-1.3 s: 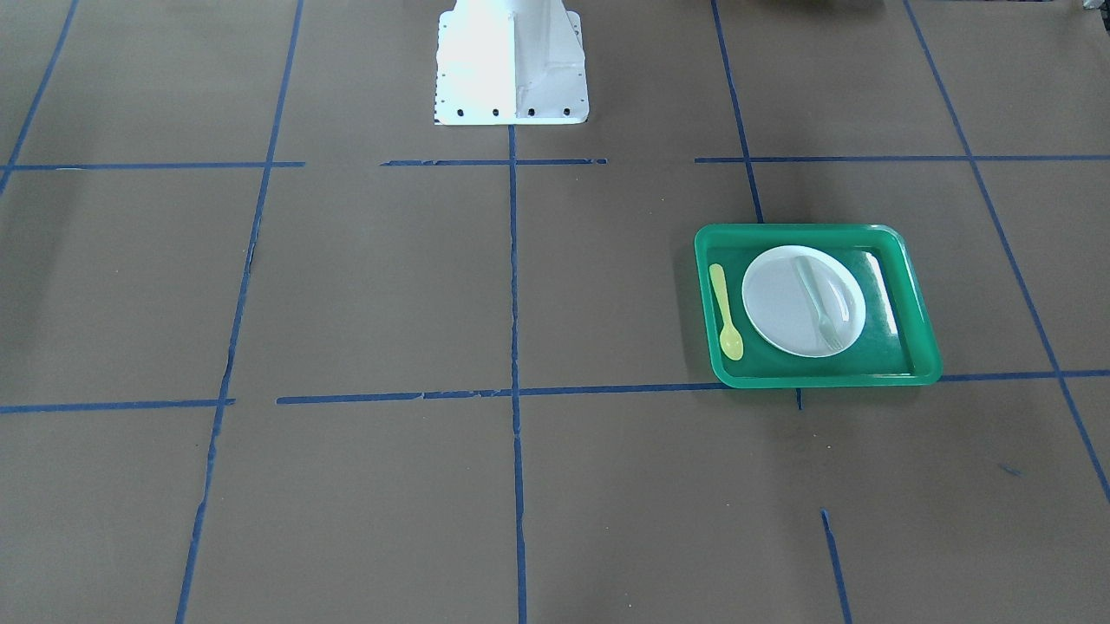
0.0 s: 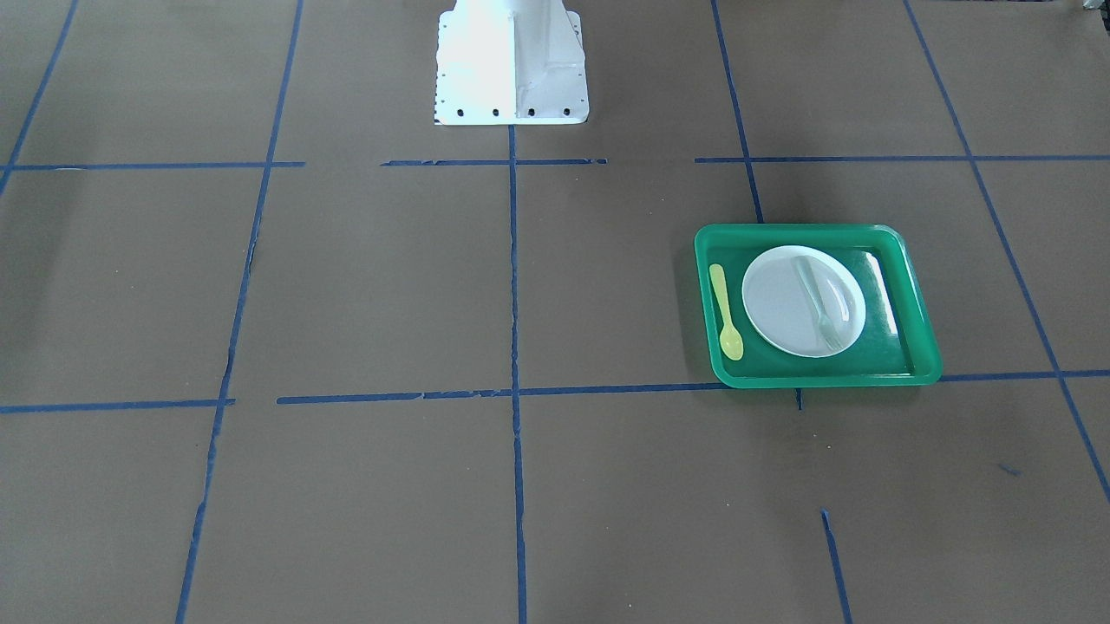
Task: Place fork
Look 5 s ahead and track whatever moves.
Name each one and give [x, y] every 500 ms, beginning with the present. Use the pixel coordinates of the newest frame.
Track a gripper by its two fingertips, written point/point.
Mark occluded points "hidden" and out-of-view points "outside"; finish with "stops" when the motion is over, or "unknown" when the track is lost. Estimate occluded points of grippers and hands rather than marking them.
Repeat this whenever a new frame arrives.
pale green plastic fork: [817, 302] [817, 302] [817, 302] [817, 302] [818, 302] [821, 301] [831, 299] [879, 304] [908, 311] [898, 317] [887, 323]
black robot gripper: outside outside outside [805, 293]/[829, 293] [808, 293]/[826, 293] [812, 292]/[826, 292] [822, 290]/[834, 290] [870, 292]/[881, 292] [903, 296]/[915, 296] [903, 300]/[919, 300] [902, 304]/[923, 304]

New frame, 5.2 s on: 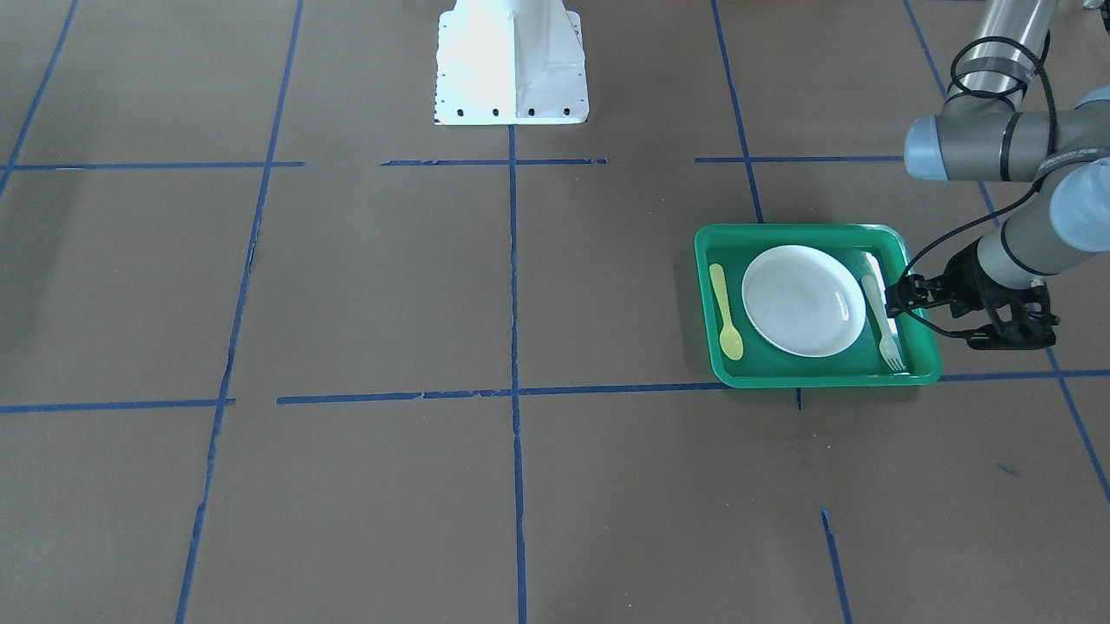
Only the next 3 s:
black robot gripper: [902, 305]/[924, 305] [1004, 280]/[1025, 280] outside outside outside outside outside

